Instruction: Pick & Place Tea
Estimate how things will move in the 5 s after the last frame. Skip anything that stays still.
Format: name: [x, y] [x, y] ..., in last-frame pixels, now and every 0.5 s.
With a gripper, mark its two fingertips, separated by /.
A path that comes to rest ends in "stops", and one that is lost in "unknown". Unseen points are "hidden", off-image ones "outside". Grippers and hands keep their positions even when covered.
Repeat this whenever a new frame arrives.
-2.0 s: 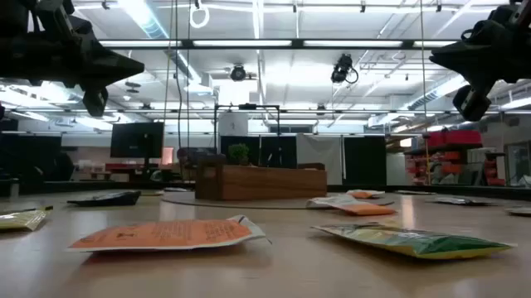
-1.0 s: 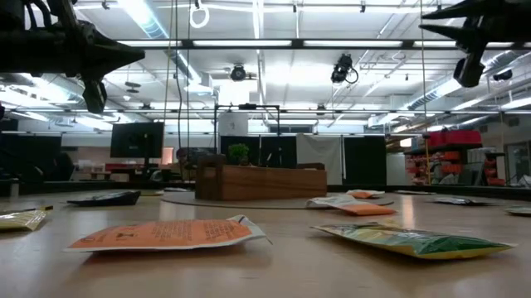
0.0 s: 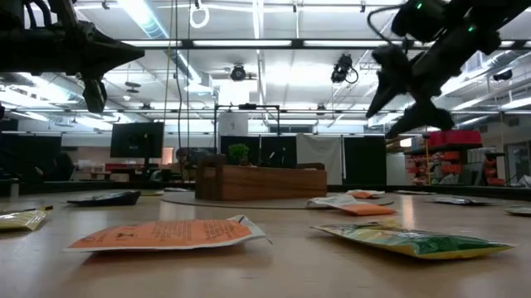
small orange and white tea packet: [365, 194] [365, 194] [365, 194] [364, 194] [363, 186] [363, 168] [344, 127] [313, 115] [297, 130] [291, 145] [285, 160]
white and orange tea packet: [351, 205] [351, 205] [351, 205] [351, 205] [347, 205] [337, 205] stops
robot's right gripper: [367, 120]/[385, 141] [370, 169]/[393, 183] [365, 188]/[388, 199] [361, 190]/[383, 201] [374, 197]/[380, 200] [373, 185]/[374, 185] [353, 126]/[353, 126] [316, 114]/[316, 114] [296, 132]/[296, 132] [289, 144]/[289, 144] [289, 151]/[289, 151]

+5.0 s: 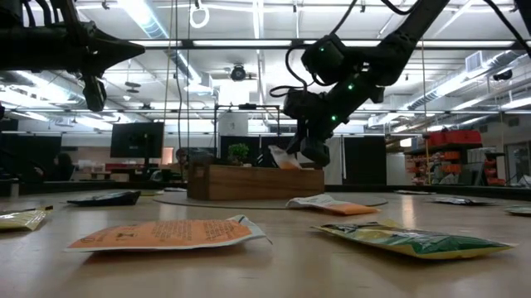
robot's right gripper: [289, 151]/[289, 151] [287, 154]/[287, 153] [285, 155]/[285, 152] [287, 158]/[287, 146] [289, 125]/[289, 118] [300, 84]/[299, 99] [311, 77]/[311, 100] [323, 87]/[322, 109] [323, 139]/[321, 157] [321, 179]/[318, 183] [319, 189]/[315, 190]

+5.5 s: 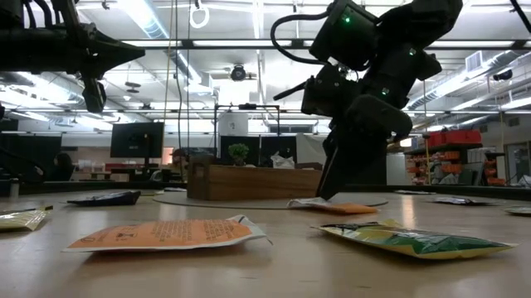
white and orange tea packet: [334, 206] [339, 193] [326, 198] [313, 176] [308, 141] [295, 133] [285, 134] [284, 153] [285, 162] [284, 167] [284, 171]
robot's right gripper: [321, 194]/[318, 195] [327, 199]/[326, 199] [316, 181]/[316, 181] [306, 155]/[306, 155] [306, 123]/[306, 123] [299, 115]/[299, 115] [287, 119]/[287, 119] [283, 139]/[283, 139] [286, 145]/[286, 145] [290, 149]/[290, 148] [292, 133]/[293, 129]

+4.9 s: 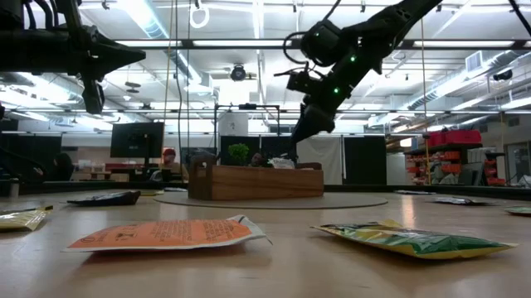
orange tea packet with printed text: [170, 234] [170, 234] [170, 234] [170, 234] [170, 234] [170, 234] [170, 234] [170, 234] [170, 234] [197, 228] [205, 209]
robot's left gripper: [146, 58]/[146, 57] [146, 56]/[146, 56] [146, 60]/[146, 58] [151, 83]/[151, 66] [175, 97]/[179, 80] [184, 76]/[184, 60] [167, 44]/[163, 29] [147, 49]/[142, 35] [138, 48]/[133, 34] stops
robot's right gripper: [292, 141]/[292, 137] [294, 114]/[297, 114] [293, 102]/[296, 110] [300, 88]/[303, 100] [317, 95]/[319, 107] [297, 44]/[300, 69] [264, 26]/[264, 62] [242, 98]/[246, 127] [225, 173]/[233, 192] [255, 222]/[252, 217] [247, 223]/[249, 223]

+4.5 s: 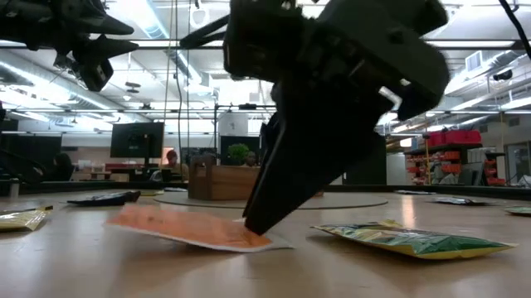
orange tea packet with printed text: [197, 228] [205, 209] [226, 197] [255, 173] [272, 142] [282, 109] [296, 87] [315, 108] [311, 135] [302, 151] [289, 148]
robot's left gripper: [138, 48]/[133, 34] [138, 48]/[133, 33] [138, 49]/[133, 34] [138, 47]/[134, 32] [143, 43]/[139, 29] [145, 41]/[141, 27] [148, 47]/[146, 35] [149, 51]/[149, 39] stops
robot's right gripper: [255, 222]/[252, 217] [247, 223]/[249, 223] [263, 209]/[263, 209] [257, 142]/[257, 142] [285, 123]/[285, 123] [287, 101]/[287, 101] [285, 56]/[285, 56] [329, 109]/[329, 109] [309, 121]/[309, 121] [298, 137]/[298, 137] [288, 130]/[288, 130]

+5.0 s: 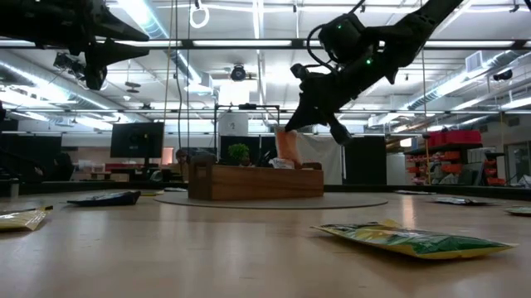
orange tea packet with printed text: [289, 148] [290, 153] [294, 160] [290, 172] stops
robot's left gripper: [150, 53]/[149, 41] [150, 53]/[149, 41] [150, 53]/[150, 41] [150, 53]/[150, 41] [150, 53]/[150, 41] [150, 53]/[150, 41] [150, 53]/[150, 41] [150, 53]/[150, 41] [150, 53]/[149, 41] [150, 55]/[149, 42] [170, 73]/[173, 61]
robot's right gripper: [288, 130]/[288, 130] [290, 148]/[290, 148] [292, 147]/[291, 146] [290, 146]/[287, 142] [290, 101]/[290, 99] [320, 77]/[322, 77] [326, 66]/[328, 66] [332, 49]/[334, 49] [331, 70]/[333, 71] [321, 48]/[322, 51] [327, 49]/[328, 54]

